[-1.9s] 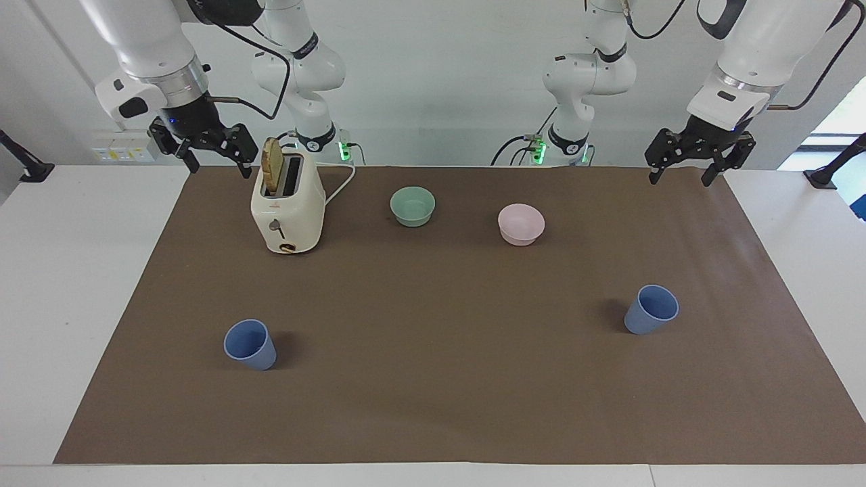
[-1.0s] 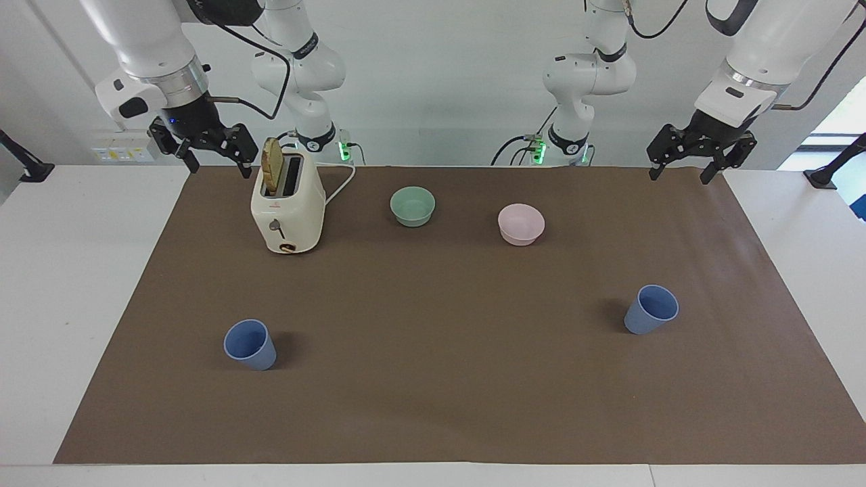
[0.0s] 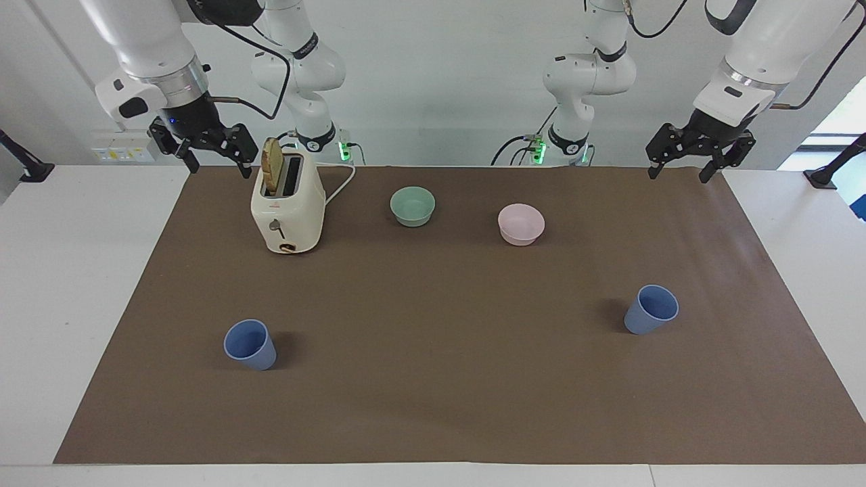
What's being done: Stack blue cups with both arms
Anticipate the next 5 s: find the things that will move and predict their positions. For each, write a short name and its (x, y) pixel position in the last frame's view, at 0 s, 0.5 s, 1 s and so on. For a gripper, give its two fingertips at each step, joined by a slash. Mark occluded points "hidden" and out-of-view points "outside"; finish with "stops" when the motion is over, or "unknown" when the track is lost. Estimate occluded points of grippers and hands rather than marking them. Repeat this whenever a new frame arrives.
robot's left gripper: (655, 176)/(703, 179) (655, 176)/(702, 179) (655, 176)/(702, 179) (654, 176)/(702, 179) (653, 178)/(700, 181) (681, 228)/(722, 224) (685, 269)/(722, 261) (671, 297)/(703, 286) (667, 304)/(699, 292) (659, 311)/(687, 300) (671, 309)/(674, 308)
robot's right gripper: (198, 169)/(246, 175) (197, 170)/(246, 175) (196, 172)/(246, 177) (196, 175)/(245, 180) (194, 177)/(244, 182) (195, 185)/(244, 190) (196, 233)/(246, 238) (203, 278)/(251, 283) (208, 315)/(254, 319) (198, 327)/(244, 329) (193, 341)/(239, 343)

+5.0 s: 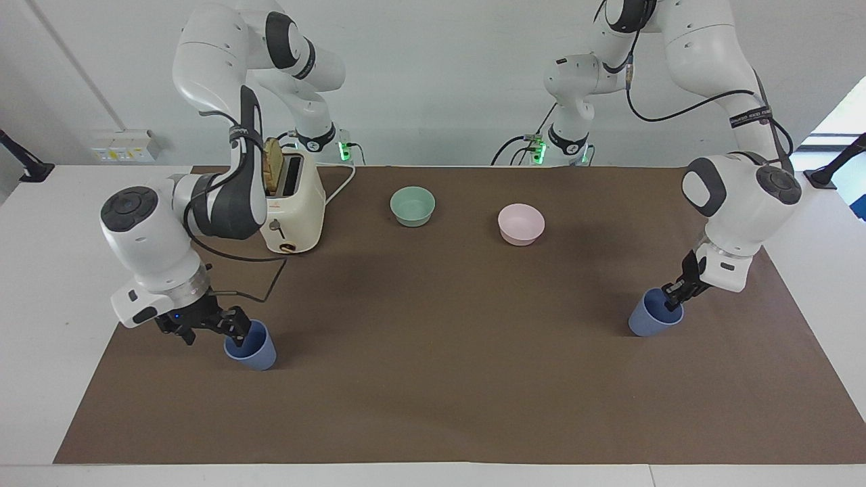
blue cup: (250, 345) (250, 345) (250, 345) (250, 344) (242, 328) (238, 275) (258, 255) (321, 253) (406, 257) (456, 264) (454, 272)
blue cup: (655, 313) (654, 308) (561, 293) (480, 290) (452, 291) stops
robot's left gripper: (671, 309)/(674, 308) (671, 303)/(673, 302) (579, 287)/(581, 286) (491, 286)/(493, 286) (466, 290)/(468, 289) (462, 292)/(478, 288) (472, 272)/(509, 261) (549, 262)/(588, 252) (603, 224)/(647, 220) (643, 197)/(690, 197) (652, 191)/(699, 193)
robot's right gripper: (193, 341)/(238, 343) (196, 342)/(240, 344) (213, 343)/(244, 344) (231, 344)/(233, 344) (220, 328)/(222, 328) (211, 263)/(214, 263) (230, 250)/(233, 250) (302, 243)/(304, 243) (424, 245)/(426, 245) (436, 262)/(438, 262) (434, 269)/(436, 269)

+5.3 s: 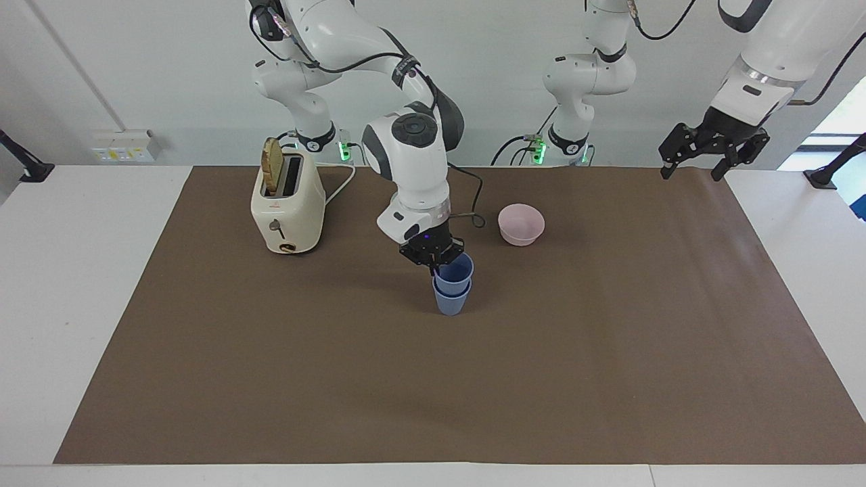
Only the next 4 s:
robot's left gripper: (668, 175)/(715, 176) (662, 163)/(710, 165) stops
robot's right gripper: (433, 274)/(436, 274) (431, 275)/(433, 275) (434, 278)/(436, 278) (426, 278)/(443, 277) (354, 252)/(398, 251) (257, 187)/(303, 188) (214, 160)/(262, 165) stops

